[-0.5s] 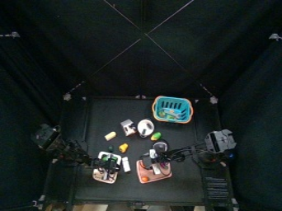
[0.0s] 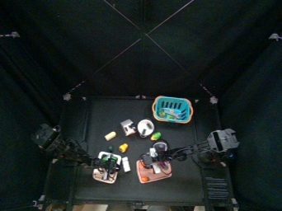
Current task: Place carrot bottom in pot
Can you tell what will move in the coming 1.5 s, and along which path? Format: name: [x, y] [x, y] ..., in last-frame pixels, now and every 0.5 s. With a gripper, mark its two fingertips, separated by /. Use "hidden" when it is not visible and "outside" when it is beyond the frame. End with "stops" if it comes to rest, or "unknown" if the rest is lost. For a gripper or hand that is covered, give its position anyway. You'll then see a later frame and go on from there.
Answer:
orange carrot bottom piece: [143, 163] [142, 140] [142, 129] [142, 127]
right gripper: [142, 161]/[144, 167] [142, 138]/[143, 144] [142, 127]/[141, 133] [143, 124]/[141, 130]

